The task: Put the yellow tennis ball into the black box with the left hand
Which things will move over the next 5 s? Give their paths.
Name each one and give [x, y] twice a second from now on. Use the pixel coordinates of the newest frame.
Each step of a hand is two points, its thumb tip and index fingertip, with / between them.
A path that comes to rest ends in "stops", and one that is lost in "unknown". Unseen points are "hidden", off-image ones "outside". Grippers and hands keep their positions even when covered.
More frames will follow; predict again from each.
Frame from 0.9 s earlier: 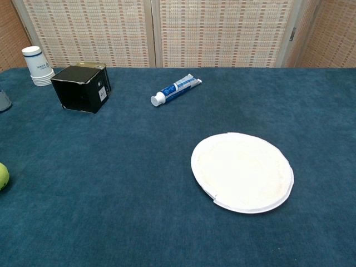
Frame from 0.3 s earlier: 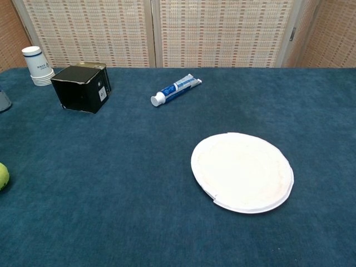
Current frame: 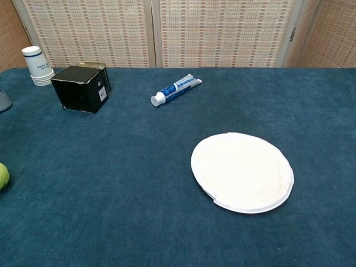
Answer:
yellow tennis ball: [0, 177] [0, 177] [0, 177] [0, 177] [0, 177] [0, 177] [5, 167] [17, 154] [34, 140] [52, 127] [64, 123]
left robot hand: outside outside outside outside outside outside [8, 188]/[1, 182] [17, 175]/[7, 173] [33, 158]/[20, 159] [54, 145]/[40, 145] [65, 138]/[52, 136]

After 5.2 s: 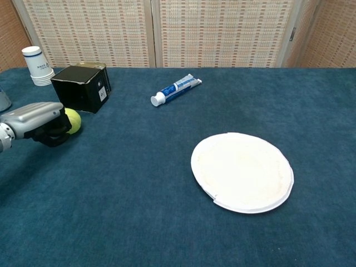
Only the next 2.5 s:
yellow tennis ball: [68, 121] [81, 107] [82, 93] stops
left robot hand: [69, 135]/[56, 133] [90, 118]/[86, 112] [86, 113]/[90, 89] [83, 121]/[88, 96] [36, 131]/[46, 98] outside

